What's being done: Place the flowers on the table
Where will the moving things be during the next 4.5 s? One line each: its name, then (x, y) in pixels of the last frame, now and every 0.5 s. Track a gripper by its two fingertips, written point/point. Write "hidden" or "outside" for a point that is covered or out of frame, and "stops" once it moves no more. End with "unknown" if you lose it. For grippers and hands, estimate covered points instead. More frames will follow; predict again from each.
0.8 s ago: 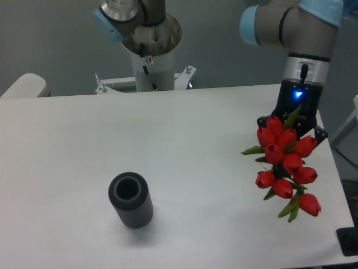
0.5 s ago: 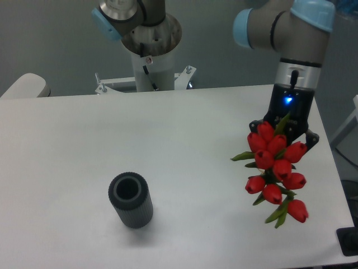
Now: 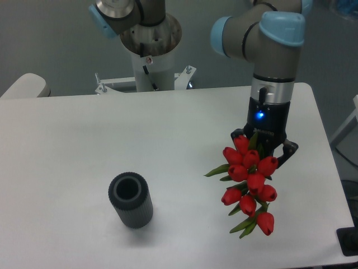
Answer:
red tulip bouquet: (251, 181) (235, 171) (220, 160) (206, 153) (197, 158) (193, 166) (190, 162) stops
gripper: (262, 182)/(250, 178) (252, 175)/(242, 170) (234, 160)/(228, 153) (220, 151)/(215, 145) (211, 157)/(206, 150) (215, 168)/(200, 147) (229, 177)/(211, 155) (261, 207)/(239, 184) (284, 210)/(262, 183) (327, 186)/(307, 159)

